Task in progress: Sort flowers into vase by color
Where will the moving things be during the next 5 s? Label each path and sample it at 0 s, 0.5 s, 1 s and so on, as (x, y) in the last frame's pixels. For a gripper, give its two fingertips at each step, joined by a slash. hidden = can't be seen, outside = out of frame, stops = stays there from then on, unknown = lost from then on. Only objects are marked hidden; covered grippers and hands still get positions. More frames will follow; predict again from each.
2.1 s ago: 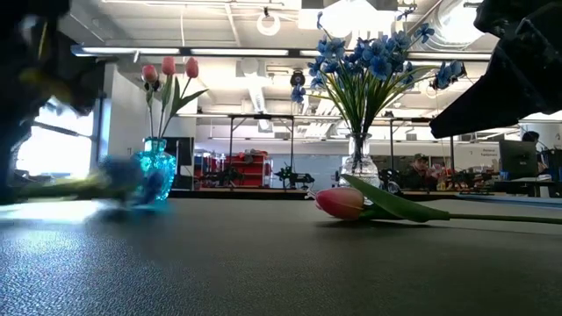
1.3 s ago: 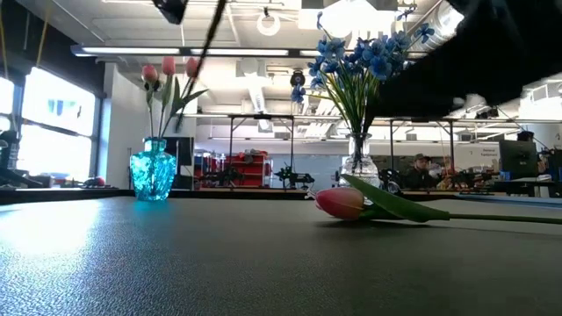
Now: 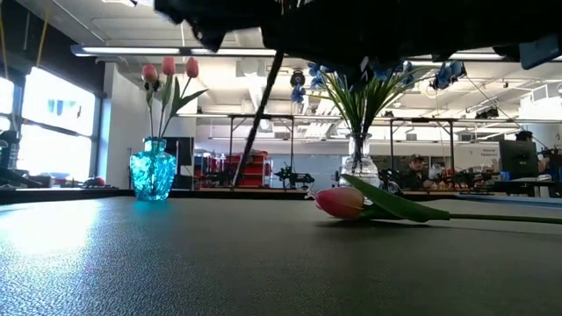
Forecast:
blue flower sprig: (263, 101) (379, 57) (384, 57) (379, 64) (369, 74) (363, 79) (366, 76) (369, 73) (371, 70) stops
left gripper: (285, 16)/(283, 7) (220, 27)/(210, 5) (213, 51)/(213, 40) (212, 60)/(215, 53) (213, 59)/(217, 52) (214, 59)/(218, 52) (214, 59)/(218, 52) (215, 60)/(218, 53) (216, 61)/(220, 54) (220, 63)/(224, 55) (223, 66)/(228, 57)
right gripper: (263, 40)/(268, 31) (376, 31)/(379, 24) (383, 39)/(386, 31) (380, 56)/(382, 48) (369, 80)/(371, 72) (360, 96)/(364, 87) (364, 93)/(367, 81) (376, 81)/(378, 67) (385, 70)/(387, 60) (408, 112)/(412, 82) (430, 153)/(437, 104)

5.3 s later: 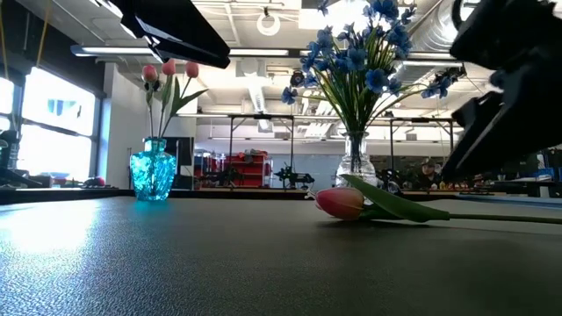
pink tulip: (400, 207) (400, 207) (383, 175) (425, 125) (501, 66) (487, 50) (467, 53) (468, 56) hidden (188, 31) (132, 61)
left gripper: (226, 68)/(230, 58) (225, 68)/(229, 58) (221, 65)/(225, 54) (222, 57)/(223, 44) (227, 47)/(225, 33) outside outside outside outside (197, 12)/(191, 11) (133, 37)/(128, 35)
right gripper: (443, 178)/(452, 117) (467, 221)/(450, 209) (433, 197)/(425, 187) (424, 111)/(426, 104) (442, 4)/(448, 0) outside outside outside (371, 5)/(376, 0) (412, 32)/(419, 11) (410, 35)/(417, 12)

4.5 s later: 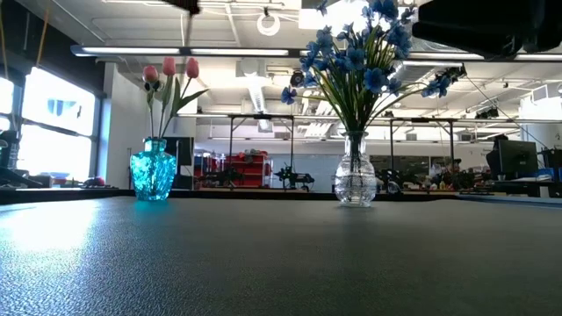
pink tulip: (188, 31) (132, 61) (133, 59) (137, 63) (146, 78) (155, 92) (159, 101) (166, 103) (178, 107) stops
left gripper: (197, 12)/(191, 11) (133, 37)/(128, 35) (138, 39)/(132, 37) (143, 46)/(138, 43) (149, 61)/(149, 58) (155, 77)/(159, 72) (146, 80)/(154, 76) (122, 71)/(132, 66) (130, 72)/(135, 57) (153, 52)/(150, 35) (127, 20)/(124, 15)
right gripper: (412, 32)/(419, 11) (410, 35)/(417, 12) (399, 37)/(405, 14) (392, 38)/(397, 15) (392, 38)/(397, 15) (392, 38)/(397, 15) (393, 49)/(399, 26) (414, 100)/(423, 72) (443, 156)/(440, 117) (427, 130)/(425, 100) (422, 62)/(433, 50)

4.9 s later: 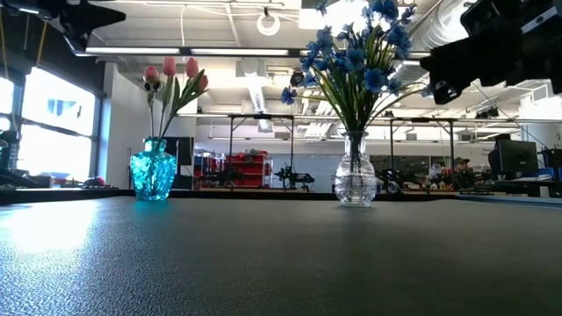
left gripper: (126, 17)/(123, 13) (134, 33)/(127, 21) (141, 49)/(130, 32) (143, 61)/(132, 45) (143, 67)/(132, 52) stops
right gripper: (420, 63)/(430, 51) (430, 59)/(442, 47) (442, 49)/(455, 36) (458, 40)/(472, 28) (463, 51)/(477, 39) (462, 59)/(476, 47) stops

